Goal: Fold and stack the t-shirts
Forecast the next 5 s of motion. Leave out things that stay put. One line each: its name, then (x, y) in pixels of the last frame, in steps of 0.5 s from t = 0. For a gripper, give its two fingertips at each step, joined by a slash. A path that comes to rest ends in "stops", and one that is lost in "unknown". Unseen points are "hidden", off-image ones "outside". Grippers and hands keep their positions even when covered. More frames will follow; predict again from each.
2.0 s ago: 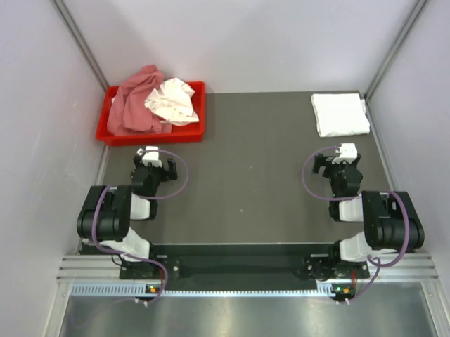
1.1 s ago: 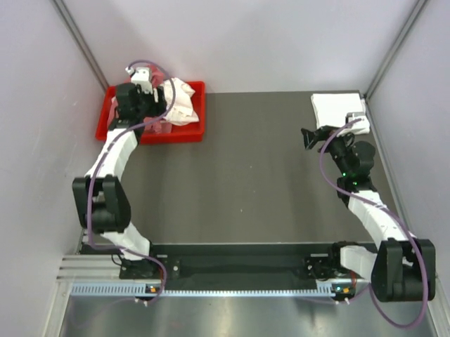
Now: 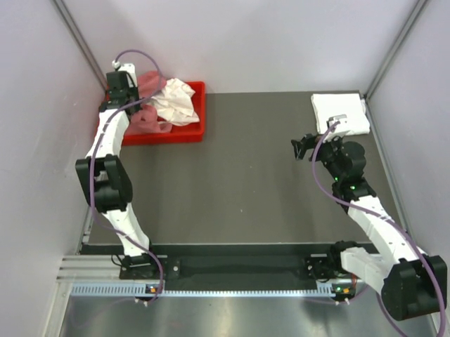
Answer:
pink t-shirt: (139, 105) (139, 97) (188, 147) (218, 176) (218, 170) (218, 168) (218, 166) (227, 157) (223, 173) (225, 168) (223, 165)
cream t-shirt: (174, 103) (176, 113) (171, 115) stops
robot's left gripper: (134, 105)/(134, 105) (128, 64)/(129, 64) (194, 96)/(194, 96) (228, 129)/(229, 130) (204, 140)/(220, 151) (197, 192)/(207, 207) (195, 188)/(195, 188) (143, 121)/(143, 121) (149, 119)/(149, 119) (174, 136)/(186, 144) (170, 189)/(179, 201)
robot's right gripper: (292, 139)/(316, 135) (281, 137)/(306, 128) (275, 144)/(298, 132) (281, 150)/(301, 145) (262, 159)/(281, 153) (255, 152)/(269, 149) (265, 152)/(266, 152) (300, 129)/(301, 129) (296, 139)/(297, 139) (294, 141)/(294, 141) (297, 147)/(297, 147)

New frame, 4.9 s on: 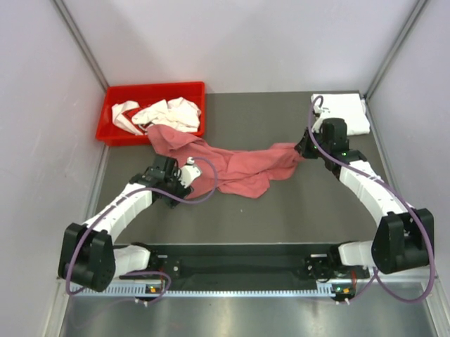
pink t-shirt: (221, 165) (233, 164) (243, 138) (241, 149) (246, 110) (270, 126) (262, 160) (259, 170) (256, 165) (256, 162) (256, 161)
robot's left gripper: (169, 190)/(178, 201) (170, 196)/(170, 196) (127, 108)/(127, 108) (118, 95)/(118, 95) (130, 62)/(130, 62) (152, 110)/(152, 110) (163, 199)/(163, 199) (163, 213)/(163, 213) (173, 176)/(173, 176) (175, 170)/(175, 170) (177, 171)/(177, 171)
robot's right gripper: (297, 147)/(297, 147) (302, 147)/(303, 147) (343, 107)/(343, 107) (367, 101)/(367, 101) (348, 42)/(349, 42) (356, 99)/(357, 99) (330, 183)/(330, 183) (327, 188)/(327, 188) (320, 169)/(320, 169) (315, 153)/(328, 159) (314, 186)/(329, 194)

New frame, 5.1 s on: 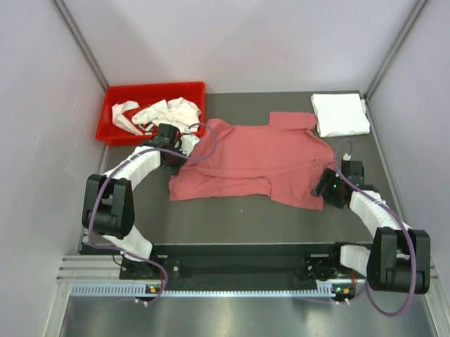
pink t-shirt: (256, 161) (256, 160) (256, 158) (256, 158) (256, 158) (256, 158) (259, 159) (262, 172) (262, 184) stops
robot's left gripper: (177, 172)/(177, 172) (177, 172)/(177, 172) (178, 163)/(178, 163) (178, 163)/(178, 163) (164, 163)/(179, 172) (174, 187)/(177, 189) (169, 186)/(169, 186) (168, 202)/(168, 202) (166, 223)/(166, 223) (168, 184)/(173, 189) (183, 173)/(191, 177)
robot's right gripper: (313, 193)/(327, 200) (321, 195)/(321, 195) (318, 145)/(318, 145) (307, 120)/(316, 126) (320, 163)/(331, 167) (320, 180)/(321, 181) (334, 184)/(334, 184) (326, 210)/(326, 211) (336, 217)/(336, 217) (342, 185)/(352, 197) (321, 162)/(335, 168)

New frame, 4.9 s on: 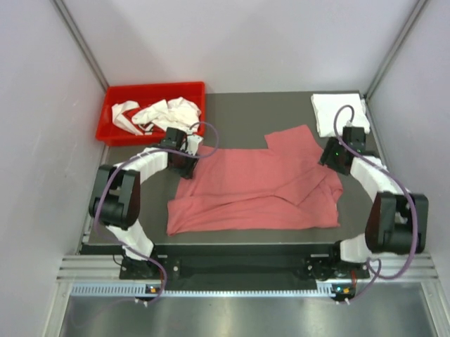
pink t-shirt: (259, 185) (258, 186) (250, 188) (250, 188) (250, 188) (250, 188) (247, 186) (244, 193) (243, 202) stops
robot's left gripper: (183, 173)/(191, 177) (189, 173)/(189, 173) (169, 185)/(169, 185) (156, 155)/(164, 158) (169, 158)/(179, 162) (176, 158)/(176, 158) (172, 150)/(172, 150) (167, 164)/(167, 164) (165, 196)/(165, 196) (156, 186)/(166, 195) (160, 177)/(171, 184)
robot's right gripper: (321, 163)/(335, 169) (323, 163)/(331, 165) (319, 162)/(322, 163) (307, 136)/(317, 138) (291, 127)/(304, 128) (293, 130)/(293, 130) (300, 118)/(301, 118) (318, 162)/(319, 162) (318, 195)/(318, 196) (316, 190)/(330, 196) (305, 175)/(319, 180)

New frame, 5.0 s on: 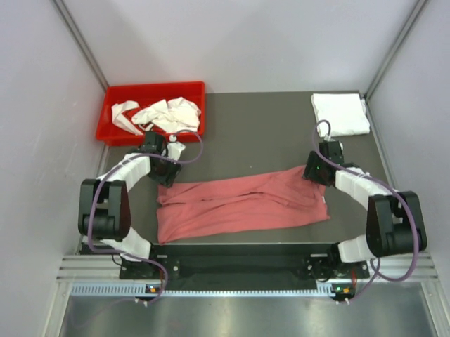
pink t-shirt: (243, 204) (239, 200) (239, 188) (239, 188) (239, 188) (237, 190) (235, 188) (240, 179) (244, 168) stops
robot's left gripper: (160, 179)/(171, 186) (165, 193)/(165, 193) (158, 203)/(162, 206) (175, 196)/(181, 202) (166, 205)/(171, 209) (160, 212)/(165, 217) (165, 204)/(170, 209) (182, 213)/(186, 219) (193, 207)/(196, 214) (192, 203)/(196, 212) (197, 214)/(199, 221)
robot's right gripper: (305, 176)/(317, 180) (301, 165)/(302, 165) (281, 131)/(287, 132) (291, 130)/(307, 132) (294, 161)/(311, 165) (302, 161)/(319, 165) (302, 162)/(304, 163) (288, 131)/(289, 131) (275, 105)/(287, 111) (287, 131)/(301, 138) (259, 184)/(265, 186)

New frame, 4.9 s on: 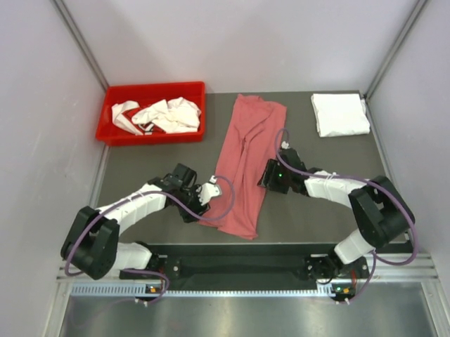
pink t-shirt: (244, 167) (250, 168) (252, 172) (252, 173) (252, 174) (252, 164) (252, 151) stops
robot's left gripper: (196, 211)/(199, 220) (213, 225)/(213, 225) (219, 224)/(216, 245) (224, 226)/(218, 244) (225, 240)/(223, 245) (227, 226)/(227, 226) (226, 170)/(226, 170) (228, 153)/(228, 153) (219, 132)/(230, 143) (234, 181)/(238, 196) (232, 190)/(232, 190)
robot's right gripper: (259, 184)/(270, 187) (273, 184)/(274, 184) (281, 186)/(294, 191) (279, 227)/(289, 230) (279, 237)/(284, 239) (274, 221)/(275, 221) (273, 163)/(274, 164) (275, 151)/(275, 152) (281, 141)/(294, 145) (278, 181)/(292, 186) (279, 186)/(279, 186)

